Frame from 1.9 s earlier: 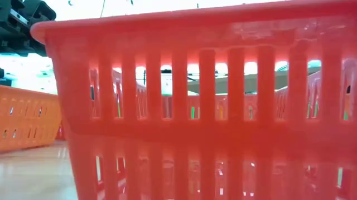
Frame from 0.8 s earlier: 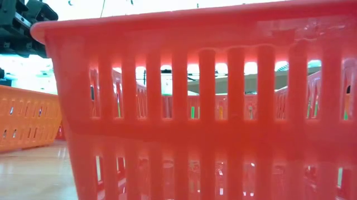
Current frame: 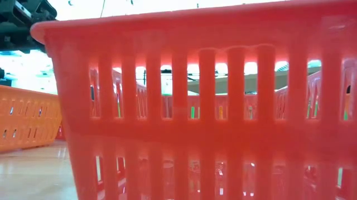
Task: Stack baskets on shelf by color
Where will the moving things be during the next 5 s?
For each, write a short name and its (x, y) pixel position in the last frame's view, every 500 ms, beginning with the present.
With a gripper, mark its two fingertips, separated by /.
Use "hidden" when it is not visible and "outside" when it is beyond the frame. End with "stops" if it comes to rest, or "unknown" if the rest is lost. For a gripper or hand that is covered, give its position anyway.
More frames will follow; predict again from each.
left gripper: (59, 57)/(75, 57) (61, 62)/(84, 62) (73, 81)/(100, 78) (89, 106)/(110, 103) (96, 114)/(110, 112) (99, 112)/(107, 111) (102, 108)/(105, 108) (103, 104)/(107, 104) (104, 106)/(108, 106) (108, 103)/(112, 103) (125, 84)/(129, 84)

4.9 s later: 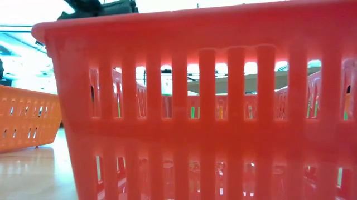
left gripper: (120, 89)/(124, 89) (146, 63)/(150, 63) (170, 46)/(173, 46) (187, 51)/(191, 51) (193, 63)/(197, 63) (192, 67)/(196, 67) (189, 64)/(199, 64) (184, 59)/(204, 59) (187, 57)/(208, 57) (194, 57)/(210, 57) (199, 58)/(211, 58)

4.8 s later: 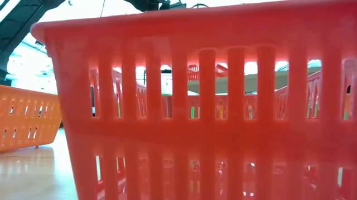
left gripper: (198, 57)/(211, 57) (200, 60)/(212, 60) (203, 62)/(213, 62) (204, 64)/(213, 64) (202, 62)/(211, 62) (195, 57)/(207, 57) (185, 47)/(199, 47) (167, 39)/(183, 39) (149, 36)/(166, 36) (143, 33)/(160, 33) (143, 33)/(160, 33)

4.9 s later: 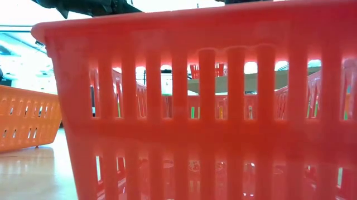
green slotted plastic basket: (189, 116) (189, 116) (189, 116) (184, 111) (177, 103) (170, 19) hidden hidden hidden (293, 50) (277, 53)
left gripper: (145, 32)/(162, 32) (136, 34)/(152, 34) (126, 35)/(143, 35) (121, 36)/(137, 36) (117, 36)/(134, 36) stops
right gripper: (229, 50)/(257, 50) (222, 75)/(246, 74) (215, 101)/(236, 99) (208, 109)/(222, 107) (201, 106)/(206, 106) (195, 22)/(201, 22) outside outside outside (296, 42)/(300, 42) (277, 47)/(282, 47)

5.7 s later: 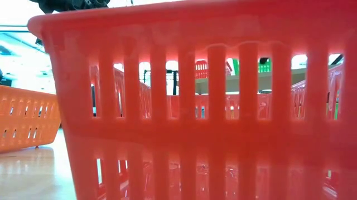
orange slotted plastic basket: (231, 115) (231, 115) (231, 115) (231, 115) (231, 115) (231, 115) (231, 115) (231, 114) (217, 95) (194, 70) hidden
right gripper: (261, 62)/(266, 61) (257, 63)/(269, 57) (252, 53)/(273, 51) (244, 67)/(266, 66) (235, 88)/(257, 85) (231, 104)/(253, 100) (234, 110)/(253, 108) (236, 115)/(245, 114) (227, 92)/(231, 92) (211, 62)/(215, 62) outside

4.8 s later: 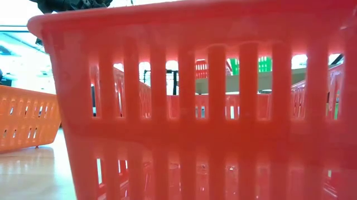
right gripper: outside outside outside outside outside (312, 50)/(317, 50) (311, 52)/(318, 52) (309, 50)/(323, 50) (308, 47)/(326, 47) outside outside

